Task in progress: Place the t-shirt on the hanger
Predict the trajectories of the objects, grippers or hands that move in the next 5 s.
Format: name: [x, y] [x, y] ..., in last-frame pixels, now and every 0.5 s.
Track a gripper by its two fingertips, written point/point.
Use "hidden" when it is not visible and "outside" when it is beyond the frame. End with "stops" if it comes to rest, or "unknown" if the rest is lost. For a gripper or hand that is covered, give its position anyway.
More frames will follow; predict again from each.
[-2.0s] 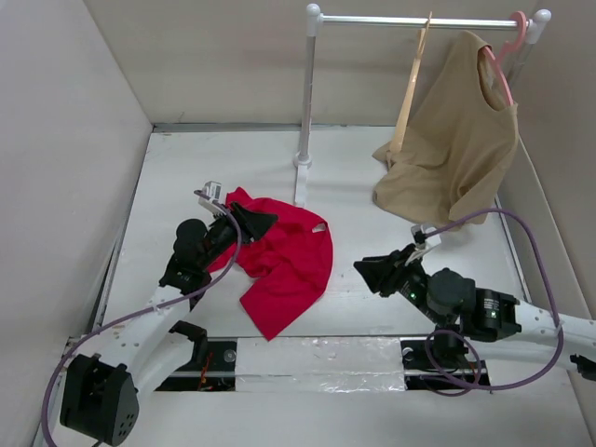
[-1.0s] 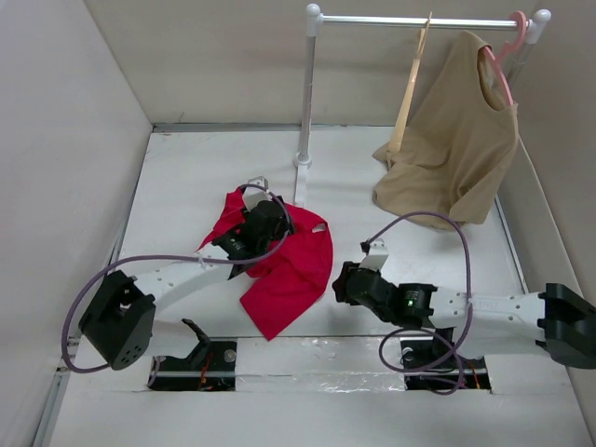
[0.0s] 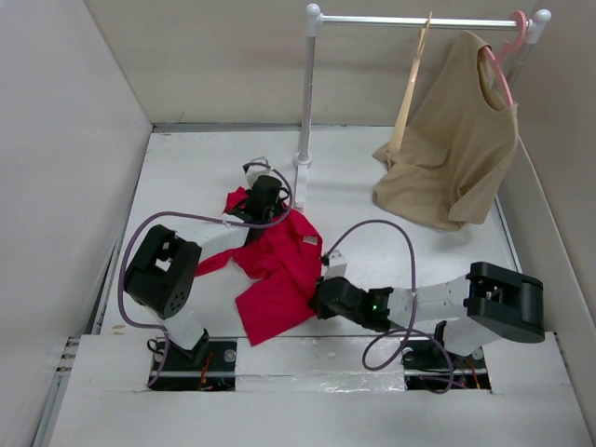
red t-shirt: [269, 260] [272, 268] [274, 272] stops
robot's left gripper: [277, 202]/[279, 201] [296, 196]/[299, 195] [308, 198]/[310, 198] [313, 197]/[315, 197] [299, 198]/[308, 198] [309, 220]/[319, 221] [307, 229]/[318, 231] [314, 223]/[317, 224] [323, 228]/[325, 228] [327, 227]/[329, 228] [329, 231]/[331, 232]
robot's right gripper: [309, 301]/[309, 301] [310, 317]/[329, 310] [320, 250]/[335, 247] [313, 237]/[324, 234] [317, 216]/[317, 216] [324, 222]/[324, 222] [327, 223]/[327, 223] [328, 224]/[328, 224] [333, 230]/[345, 229] [364, 215]/[364, 215] [404, 104]/[435, 113]

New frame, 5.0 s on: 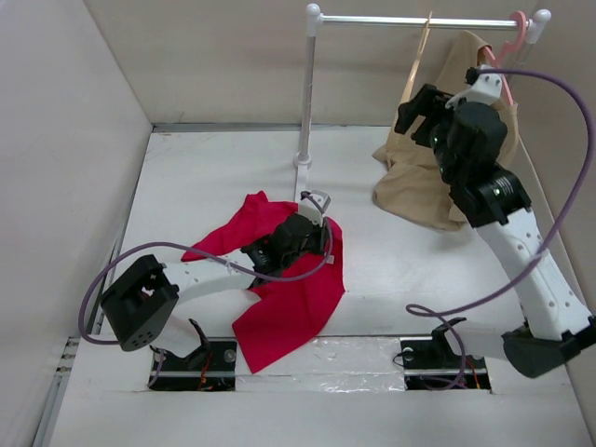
red t-shirt: [278, 271] [278, 271] [278, 271] [278, 271] [278, 271] [278, 271] [283, 269] [285, 257] [285, 255] [282, 249] [282, 248]
beige hanger: [409, 88] [410, 86] [422, 79] [430, 76] [431, 80] [413, 108] [385, 179] [362, 233] [358, 236] stops
robot's left gripper: [329, 231]/[331, 232] [327, 230]/[330, 231] [327, 230]/[330, 231] [327, 231]/[330, 231] [328, 231]/[330, 232] [326, 230]/[329, 231] [311, 215]/[314, 216] [290, 184]/[292, 184] [289, 183]/[292, 183] [282, 173]/[285, 173] [283, 171]/[286, 170]
robot's right gripper: [404, 104]/[436, 113] [398, 80]/[421, 86] [419, 87]/[433, 90] [427, 88]/[432, 89] [441, 81]/[446, 82] [429, 119]/[433, 119] [401, 201]/[404, 201] [392, 244]/[396, 244] [390, 249]/[392, 248] stops

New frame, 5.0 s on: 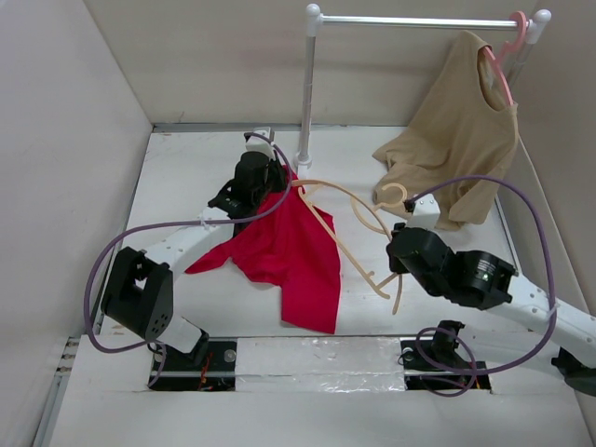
red t-shirt: [282, 248] [281, 243] [281, 243] [281, 240] [280, 225] [263, 214] [268, 204] [270, 213] [268, 218] stops
beige hanger: [355, 234] [353, 237] [354, 227] [335, 219] [322, 199] [288, 188] [295, 179] [297, 188] [292, 195] stops
robot's left gripper: [283, 171]/[286, 170] [284, 164]/[287, 164] [284, 167]/[286, 167] [295, 177]/[298, 177] [300, 174]/[302, 175] [308, 180]/[310, 180] [277, 161]/[296, 166] [287, 165]/[305, 161] [273, 157]/[291, 150] [296, 166]/[307, 162] [310, 171]/[323, 166]
robot's right gripper: [388, 245]/[391, 245] [385, 247]/[387, 247] [386, 239]/[389, 239] [365, 234]/[367, 234] [355, 218]/[357, 217] [310, 202]/[312, 201] [324, 197]/[327, 197] [326, 207]/[328, 207] [323, 214]/[325, 213] stops

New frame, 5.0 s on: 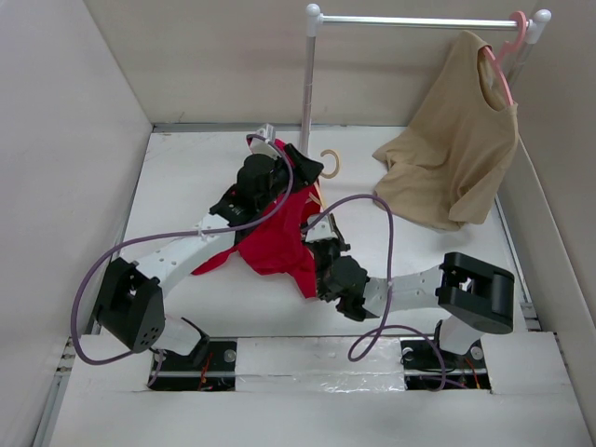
red t-shirt: [271, 221] [273, 217] [276, 215] [282, 218] [282, 218] [280, 217] [275, 209] [270, 200] [266, 194] [271, 206] [279, 239]
beige hanger: [296, 193] [296, 192] [295, 193] [289, 193] [282, 191] [280, 191] [278, 180] [276, 163] [273, 145] [280, 155] [282, 204]
robot's left gripper: [310, 170]/[322, 166] [316, 164]/[320, 163] [305, 170]/[309, 169] [298, 177]/[301, 176] [289, 173]/[292, 172] [285, 175]/[288, 174] [289, 169]/[292, 169] [283, 136]/[287, 135] [282, 125]/[286, 124] [283, 133]/[286, 132] [284, 189]/[286, 188]
robot's right gripper: [325, 212]/[328, 212] [327, 209]/[329, 209] [320, 212]/[334, 210] [329, 213]/[344, 210] [311, 245]/[325, 241] [309, 244]/[323, 239] [307, 247]/[307, 247] [297, 269]/[297, 269] [290, 294]/[290, 294] [301, 298]/[301, 298] [294, 299]/[297, 298]

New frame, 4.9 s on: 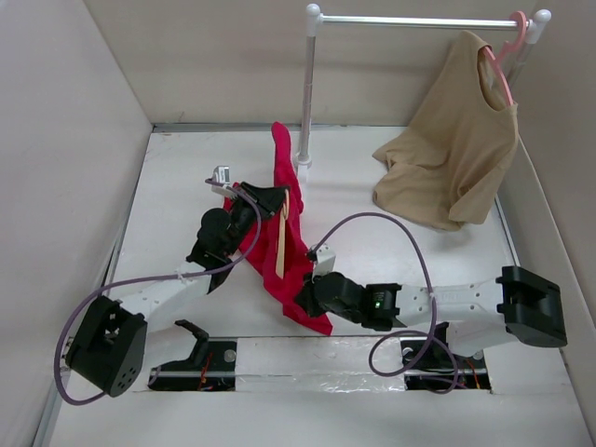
red t-shirt: [279, 238] [277, 242] [277, 241] [279, 236] [276, 247] [273, 252] [273, 251] [271, 255] [274, 253] [278, 248] [283, 247]
beige hanger: [282, 203] [278, 210] [278, 208] [282, 201] [287, 218] [289, 224] [287, 223] [286, 230] [283, 225] [288, 222] [295, 221]
robot's left gripper: [285, 186]/[287, 185] [282, 195]/[283, 194] [280, 194]/[282, 193] [284, 185]/[286, 184] [294, 195]/[295, 195] [296, 215]/[297, 214] [293, 207]/[293, 206] [292, 217]/[293, 216] [288, 213]/[289, 211] [288, 204]/[294, 200] [292, 197]/[304, 195]
robot's right gripper: [295, 297]/[295, 297] [302, 275]/[312, 271] [295, 261]/[295, 261] [294, 240]/[294, 240] [303, 246]/[303, 246] [300, 254]/[306, 251] [291, 272]/[298, 267] [278, 279]/[286, 271] [270, 274]/[270, 274] [283, 272]/[283, 271] [291, 267]/[292, 266]

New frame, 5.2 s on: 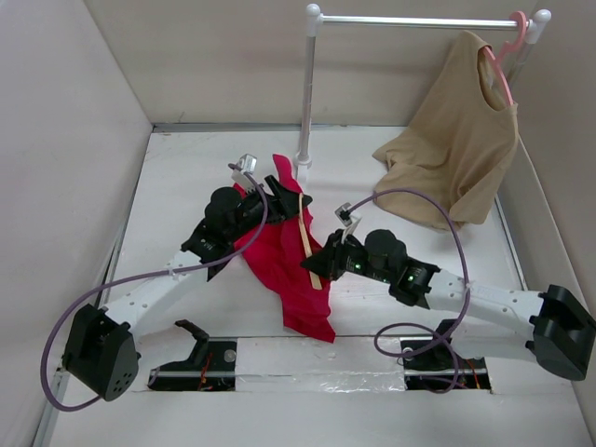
red t-shirt: [285, 248] [290, 253] [290, 260] [290, 260] [291, 261] [294, 261] [296, 261] [300, 261] [310, 254] [326, 241] [334, 232]
beige hanger: [299, 221] [306, 223] [304, 237] [307, 238] [310, 239] [314, 237] [316, 235] [318, 232] [324, 218] [339, 192] [350, 175]
robot's left gripper: [295, 199]/[308, 195] [268, 203]/[289, 198] [248, 189]/[263, 179] [256, 177]/[268, 164] [261, 174]/[271, 160] [270, 161]/[271, 160] [248, 144]/[249, 143] [229, 141]/[230, 140] [225, 115]/[227, 114] [239, 157]/[241, 155] [245, 144]/[247, 143]
robot's right gripper: [299, 266]/[300, 265] [308, 258]/[309, 258] [318, 272]/[319, 272] [324, 273]/[324, 272] [327, 273]/[327, 272] [330, 272]/[330, 271] [337, 276]/[337, 275] [338, 277]/[338, 276] [352, 249]/[352, 248] [348, 237]/[349, 237] [373, 213]/[374, 212]

